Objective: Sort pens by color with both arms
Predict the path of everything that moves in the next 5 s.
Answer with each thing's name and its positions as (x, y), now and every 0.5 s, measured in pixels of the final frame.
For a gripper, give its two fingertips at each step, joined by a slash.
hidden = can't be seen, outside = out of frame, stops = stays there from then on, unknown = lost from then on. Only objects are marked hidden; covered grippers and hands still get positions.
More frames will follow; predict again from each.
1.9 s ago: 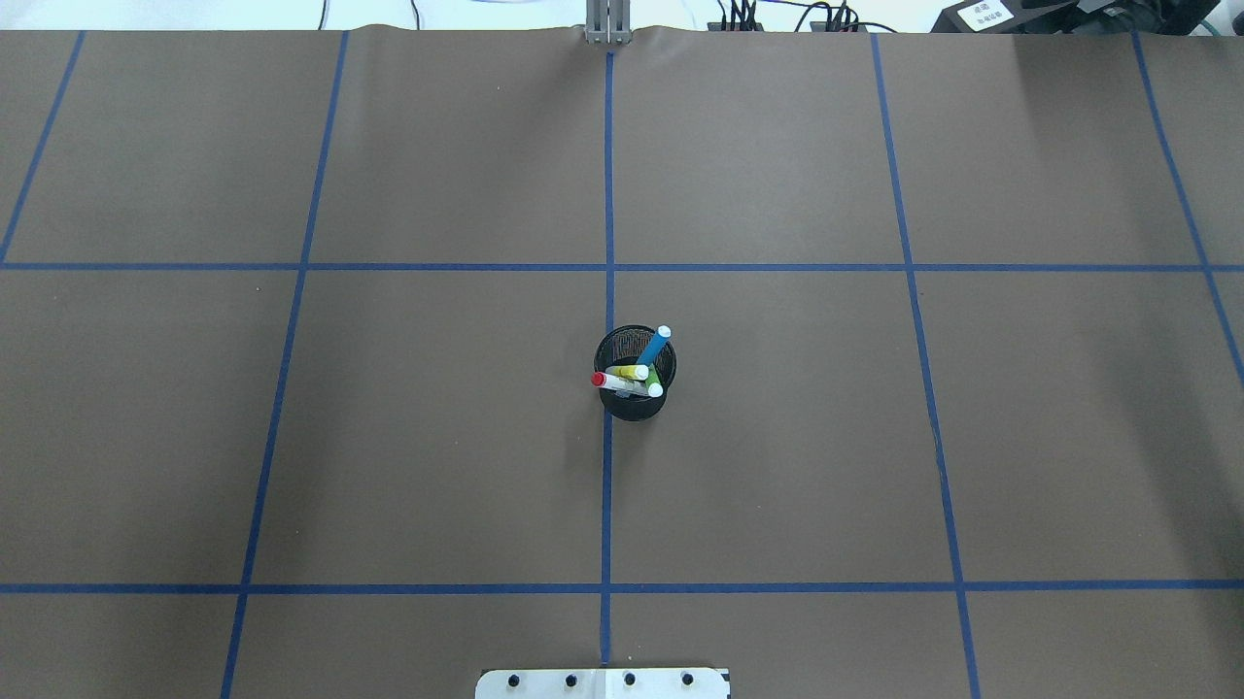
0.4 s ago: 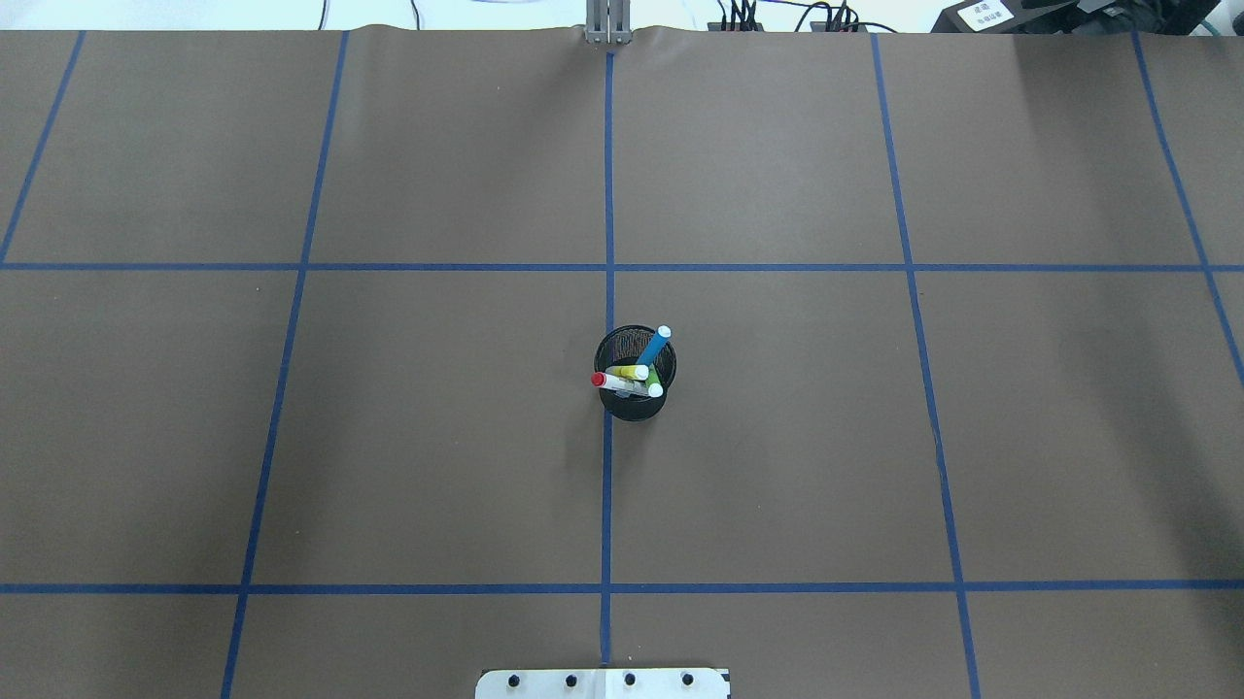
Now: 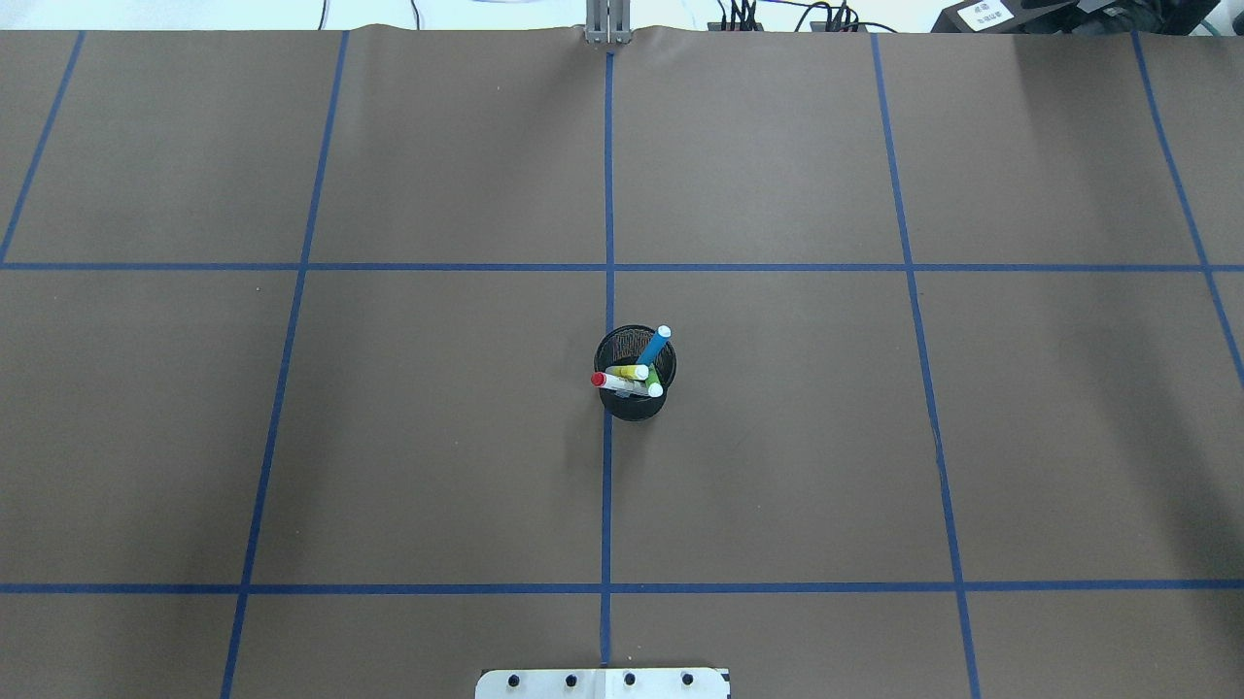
robot's right gripper: outside outside outside outside (1242, 240)/outside (1115, 203)/(1198, 232) (976, 224)/(1057, 251) (893, 233)/(970, 256) (824, 216)/(897, 248) (768, 243)/(840, 274) (721, 280)/(791, 300)

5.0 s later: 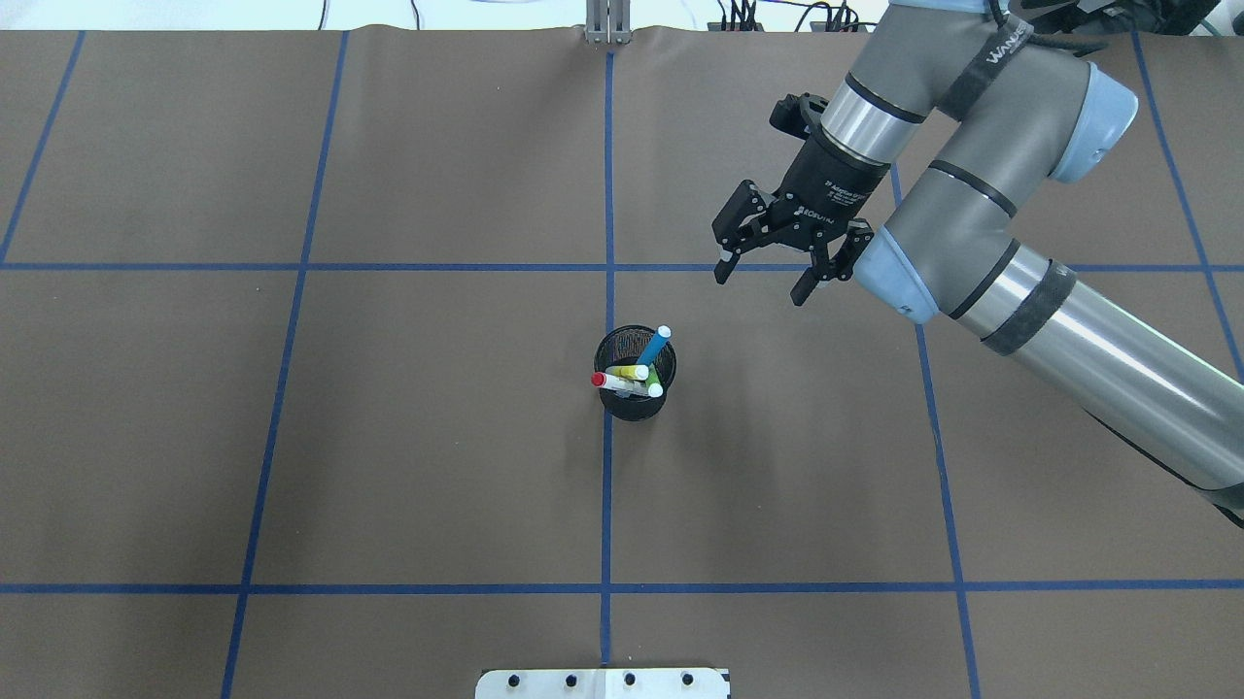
robot's right gripper: (723, 279)/(793, 300) (687, 286)/(757, 300) (670, 295)/(738, 306) (659, 298)/(725, 308) (636, 311)/(701, 314) (634, 314)/(695, 317) (631, 324)/(686, 327) (638, 334)/(675, 336) (642, 336)/(670, 337) stops

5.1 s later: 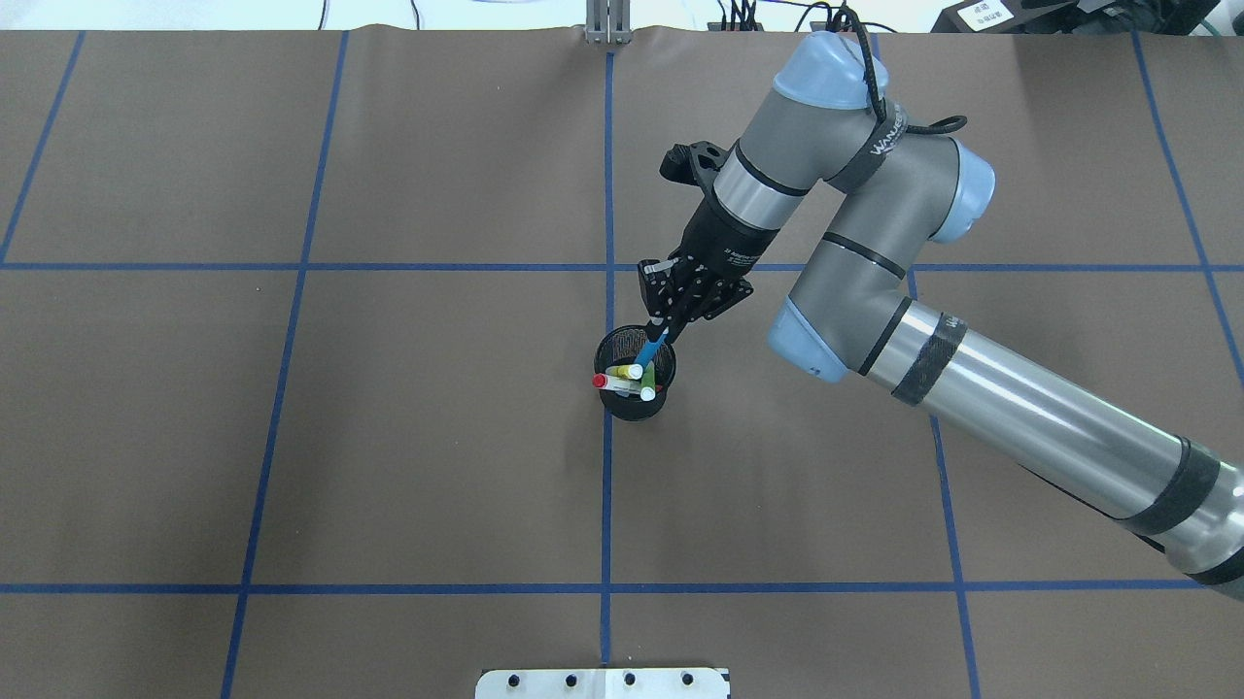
blue pen: (641, 359) (638, 335) (687, 251) (741, 162) (760, 89) hidden hidden (761, 133) (735, 140) (736, 134) (724, 184)
robot's right gripper: (650, 326)/(663, 326) (664, 287)/(677, 288) (720, 215)/(733, 217) (787, 114)/(801, 117) (773, 79)/(788, 83) (757, 117)/(772, 119) (779, 129)/(794, 130) (749, 137)/(764, 138) (732, 131)/(746, 131) (742, 120)/(756, 120) (724, 130)/(754, 129)

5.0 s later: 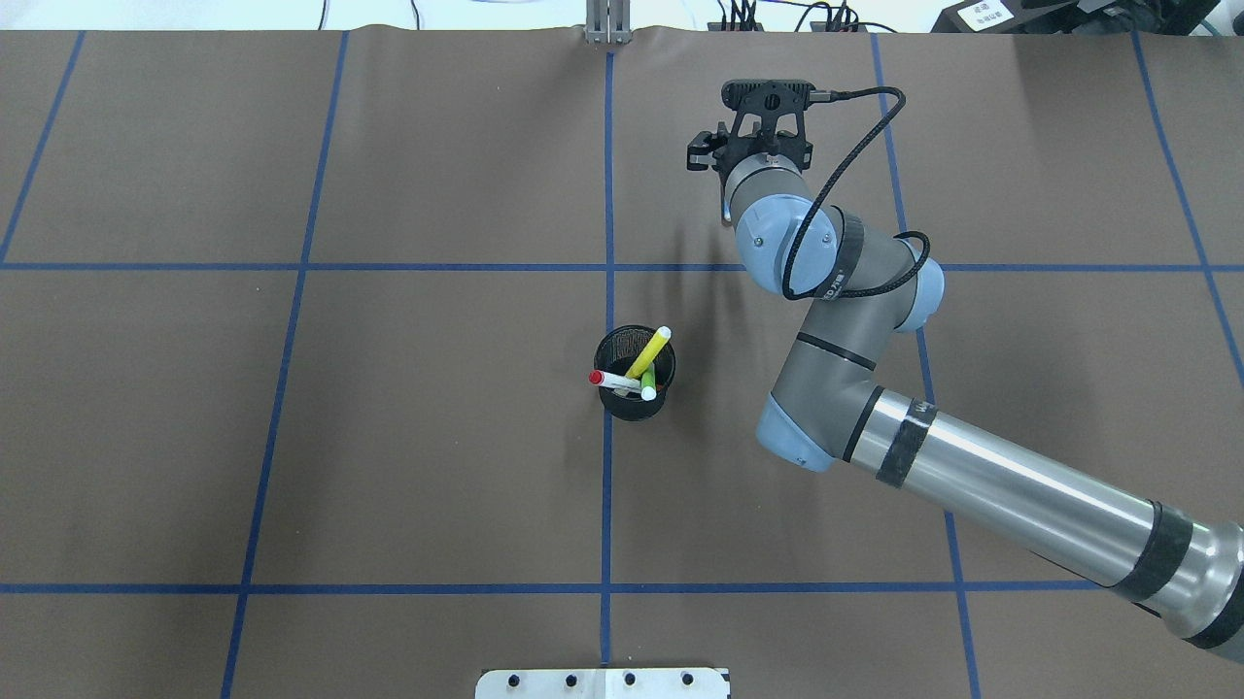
blue pen: (725, 184) (709, 182) (693, 179) stops
robot's left gripper: outside outside outside outside (53, 157)/(114, 180) (272, 229)/(323, 275) (396, 302)/(455, 345) (471, 346)/(534, 386) (516, 365)/(577, 405) (548, 364)/(608, 402) (566, 364)/(621, 398)
robot's right gripper: (727, 128)/(754, 128) (677, 132)/(747, 132) (721, 78)/(793, 84) (860, 23)/(929, 36) (992, 14)/(1059, 32) (1065, 50)/(1131, 67) (1104, 95)/(1178, 98) (1051, 129)/(1126, 129) (1017, 146)/(1091, 146) (1004, 150)/(1078, 149) (1003, 150)/(1076, 149)

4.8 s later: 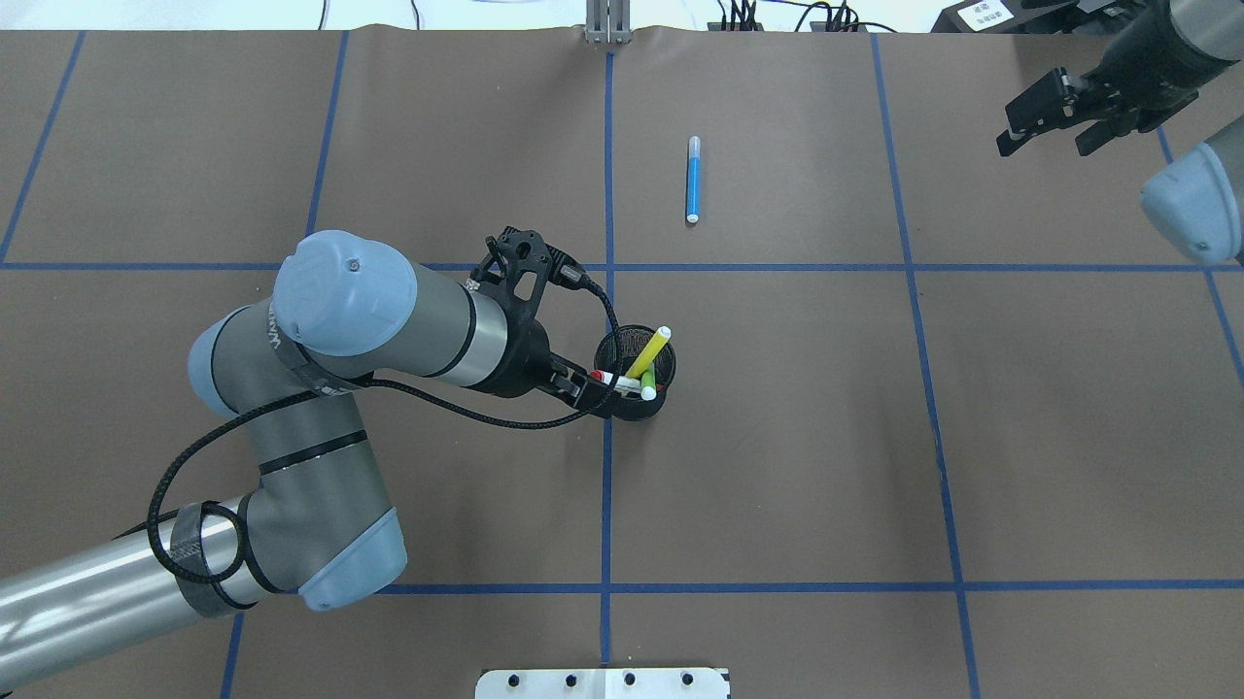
white marker with red cap: (624, 384) (624, 384) (624, 384) (624, 384) (624, 384) (627, 382) (629, 371) (616, 340) (596, 311) (591, 298) (565, 200)
green pen: (647, 379) (647, 379) (647, 379) (647, 379) (647, 379) (648, 374) (649, 360) (646, 353) stops
black mesh pen cup: (636, 373) (636, 373) (636, 373) (636, 373) (636, 373) (636, 373) (637, 372) (642, 364) (649, 351) stops
robot's left gripper: (559, 362)/(617, 398) (574, 366)/(624, 396) (584, 367)/(626, 392) (588, 369)/(622, 389) (587, 370)/(619, 388) (597, 376)/(609, 383) (600, 369)/(611, 376) (577, 336)/(588, 343) (553, 304)/(565, 310) (541, 280)/(553, 286) (526, 199)/(539, 201)

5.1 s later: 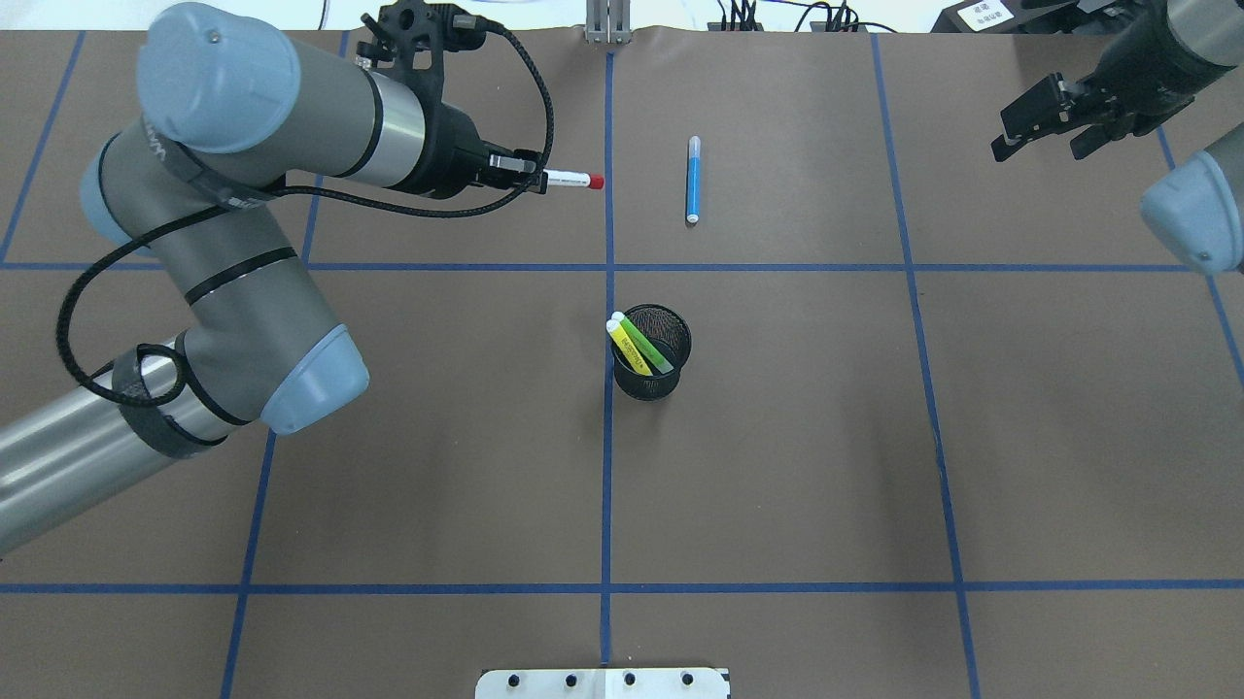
white marker with red cap: (560, 179) (584, 173) (608, 168) (629, 160) (622, 163) (617, 187) (618, 200) stops
robot's left gripper: (528, 182)/(542, 184) (549, 151)/(563, 151) (594, 176)/(608, 177) (619, 169)/(632, 169) (608, 170)/(621, 170) (604, 173)/(626, 171) (582, 170)/(651, 162) (542, 119)/(616, 114) (415, 83)/(491, 76) (311, 88)/(385, 82) (275, 106)/(348, 99)
robot's right gripper: (998, 154)/(1071, 152) (1000, 152)/(1073, 150) (1002, 147)/(1076, 145) (1005, 141)/(1079, 139) (1005, 140)/(1079, 138) (1005, 139)/(1080, 137) (1005, 139)/(1080, 136) (1000, 122)/(1073, 120) (977, 101)/(1048, 106) (891, 105)/(965, 113) (785, 126)/(866, 138)

